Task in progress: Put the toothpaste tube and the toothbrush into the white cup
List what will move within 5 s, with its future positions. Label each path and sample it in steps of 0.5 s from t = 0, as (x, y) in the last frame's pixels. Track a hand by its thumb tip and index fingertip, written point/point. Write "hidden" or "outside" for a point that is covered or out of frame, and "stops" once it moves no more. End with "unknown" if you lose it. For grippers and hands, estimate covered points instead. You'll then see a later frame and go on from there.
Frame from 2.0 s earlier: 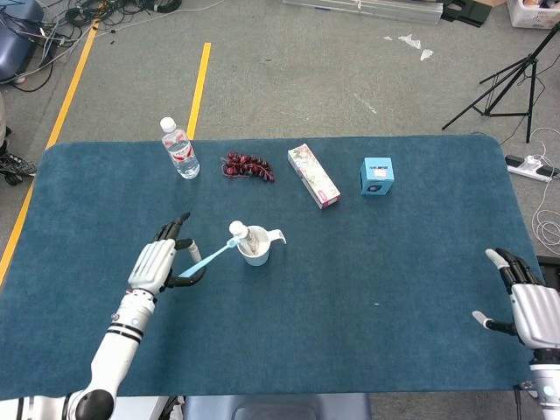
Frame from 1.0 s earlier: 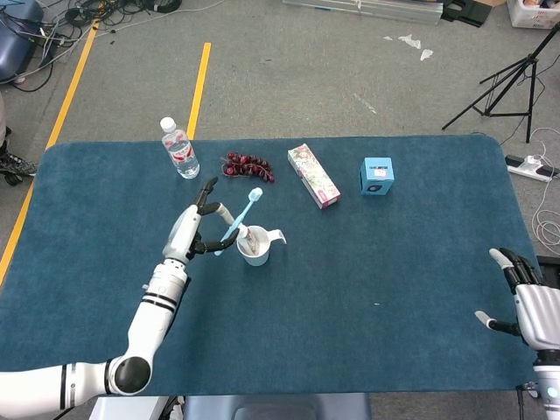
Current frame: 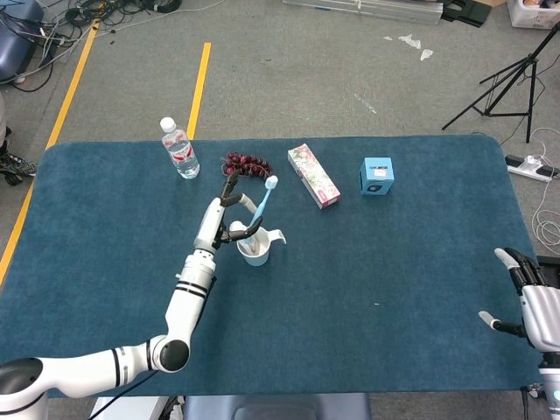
light blue toothbrush: (260, 211) (269, 213) (276, 215) (279, 215) (279, 216) (280, 222) (281, 231) (278, 230) (266, 223) (259, 221) (261, 220)
white toothpaste tube: (247, 240) (247, 240) (250, 240) (257, 241) (259, 241) stops
left robot hand: (262, 217)/(256, 213) (270, 219)/(265, 215) (278, 221)/(272, 217) (282, 221)/(276, 216) (282, 223)/(277, 219) (282, 229)/(277, 224) (284, 238)/(280, 232) (281, 237)/(276, 231) (268, 230)/(264, 224) (262, 226)/(257, 220) (263, 226)/(258, 221)

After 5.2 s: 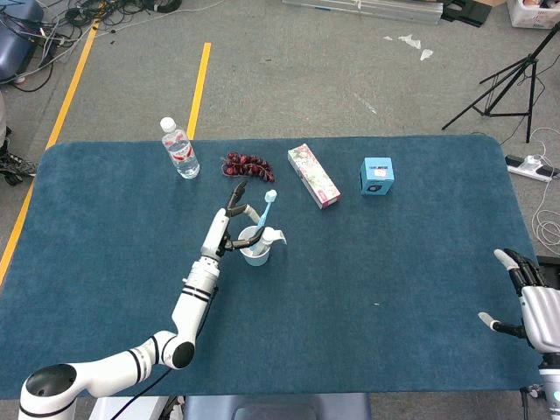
light blue toothbrush: (262, 220) (261, 222) (253, 219) (253, 217) (257, 220) (259, 224) (260, 233) (263, 239) stops
left robot hand: (264, 227)/(259, 221) (263, 228)/(258, 222) (256, 224)/(251, 219) (257, 222)/(252, 217) (260, 226)/(255, 221) (261, 228)/(256, 222) (259, 230)/(256, 219) (255, 232)/(252, 214) (223, 233)/(221, 222) (172, 275)/(172, 260) (131, 302)/(138, 276)

